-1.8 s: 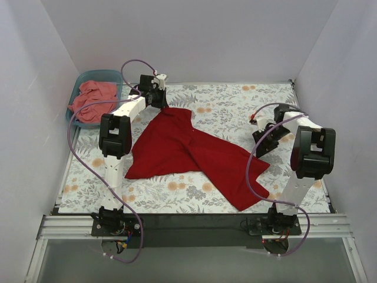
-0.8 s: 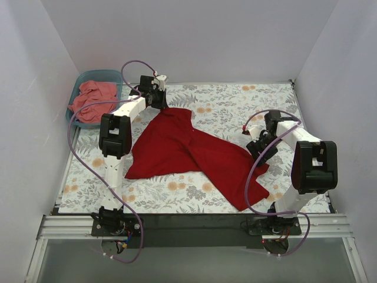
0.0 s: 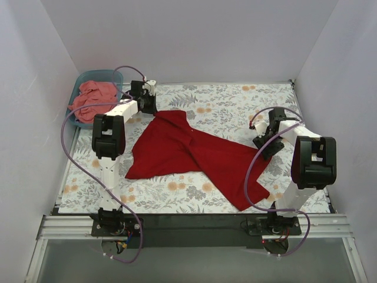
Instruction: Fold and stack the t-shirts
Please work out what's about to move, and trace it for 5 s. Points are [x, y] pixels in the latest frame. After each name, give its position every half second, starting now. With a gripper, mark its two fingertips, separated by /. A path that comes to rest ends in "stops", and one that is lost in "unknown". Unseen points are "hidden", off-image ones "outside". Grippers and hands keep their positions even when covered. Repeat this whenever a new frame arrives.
dark red t-shirt: [194, 156] [194, 156] [194, 156] [194, 156] [194, 156] [195, 155] [204, 138] [218, 81] [214, 92] [212, 124] [219, 167]
robot's left gripper: [156, 111]/[157, 111] [153, 110]/[154, 110] [154, 107]/[155, 107] [154, 104]/[159, 105] [152, 106]/[162, 106] [157, 110]/[159, 110] [153, 90]/[154, 90] [124, 29]/[126, 29] [86, 33]/[89, 33] [13, 48]/[18, 48] [123, 85]/[125, 85]
robot's right gripper: [265, 159]/[272, 155] [267, 138]/[276, 135] [263, 155]/[270, 153] [268, 154]/[268, 154] [268, 154]/[268, 154] [268, 154]/[268, 154] [277, 109]/[277, 109] [317, 51]/[317, 51] [358, 37]/[358, 37] outside [298, 93]/[298, 93]

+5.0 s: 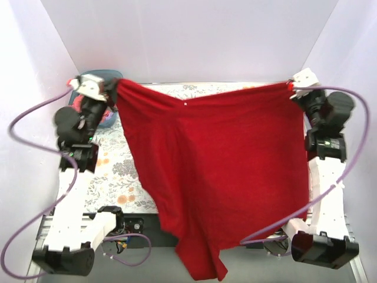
dark red t-shirt: [219, 167] [210, 160] [207, 144] [208, 144] [210, 150] [211, 153] [211, 154] [211, 155] [207, 154] [202, 153] [194, 151]
robot's left gripper: [115, 78]/[117, 78] [145, 94]/[146, 94] [150, 87]/[151, 87] [155, 93]/[156, 93] [168, 114]/[169, 115] [165, 134]/[166, 135] [164, 134]/[166, 135] [166, 145]/[167, 146] [153, 129]/[161, 131] [154, 130]/[156, 130] [141, 118]/[144, 118]
robot's right gripper: [305, 84]/[305, 84] [272, 103]/[272, 103] [268, 88]/[268, 88] [267, 94]/[267, 94] [275, 100]/[275, 100] [274, 109]/[274, 109] [277, 109]/[277, 109] [275, 118]/[275, 118] [277, 118]/[283, 110] [267, 121]/[268, 120] [257, 127]/[259, 125]

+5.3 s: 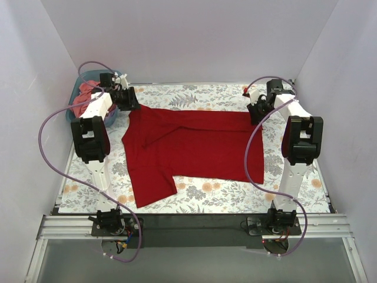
robot's left gripper: [136, 109]/[142, 108] [161, 119]/[170, 120] [160, 124]/[168, 126] [170, 130]/[170, 130] [168, 134]/[174, 136] [137, 98]/[143, 97] [142, 113]/[148, 112] [138, 113]/[144, 111] [138, 114]/[143, 113] [139, 118]/[143, 117] [140, 117]/[141, 117]

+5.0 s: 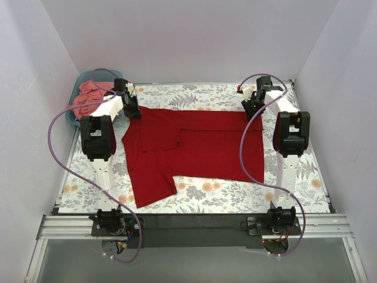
dark red t-shirt: [188, 149] [188, 149] [188, 149] [188, 148] [192, 142] [196, 136] stops
robot's left gripper: [140, 117]/[141, 117] [139, 122]/[140, 122] [138, 111]/[141, 111] [141, 109]/[143, 108] [142, 112]/[145, 112] [145, 103]/[158, 100] [140, 103]/[155, 106] [143, 134]/[154, 139] [143, 137]/[153, 142] [148, 155]/[152, 163] [146, 164]/[148, 173]
robot's right gripper: [249, 120]/[251, 119] [249, 120]/[251, 119] [249, 120]/[250, 119] [252, 122]/[253, 121] [257, 112]/[258, 112] [256, 111]/[265, 104] [259, 134]/[271, 120] [265, 167]/[269, 159] [265, 166]/[267, 162] [267, 162]/[267, 162] [267, 162]/[267, 162]

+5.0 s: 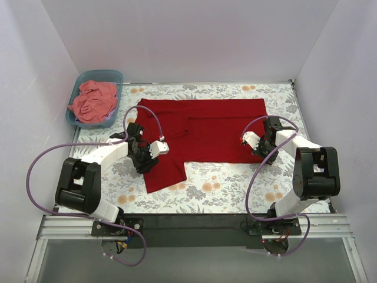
dark red t-shirt: [196, 136] [196, 136] [196, 137] [198, 139] [202, 134] [203, 129] [203, 127] stops
robot's left gripper: [146, 164]/[149, 172] [146, 166]/[147, 172] [146, 169]/[147, 170] [143, 164]/[143, 165] [148, 143]/[149, 144] [152, 126]/[152, 127] [154, 117]/[154, 118] [155, 114]/[155, 115] [156, 113]/[156, 114] [148, 115]/[153, 119] [139, 130]/[146, 132]
robot's right gripper: [267, 162]/[267, 162] [267, 162]/[267, 162] [267, 163]/[267, 163] [273, 166]/[273, 166] [275, 147]/[275, 147] [273, 135]/[273, 135] [271, 130]/[271, 130] [270, 129]/[270, 129] [270, 128]/[270, 128] [273, 131]/[278, 125] [274, 145]/[279, 143]

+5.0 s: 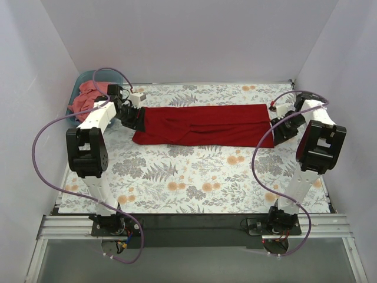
robot's left gripper: [138, 129]/[145, 131] [140, 133]/[147, 135] [143, 137]/[144, 137] [136, 137]/[137, 137] [136, 142]/[137, 142] [136, 141]/[140, 142] [140, 130]/[145, 130] [142, 134]/[147, 133] stops
robot's right gripper: [275, 145]/[280, 142] [270, 148]/[276, 147] [273, 147]/[273, 147] [274, 147]/[274, 147] [278, 153]/[278, 153] [277, 148]/[282, 147] [222, 127]/[227, 125] [174, 144]/[179, 143] [172, 150]/[179, 153] [169, 150]/[176, 154] [171, 150]/[171, 150]

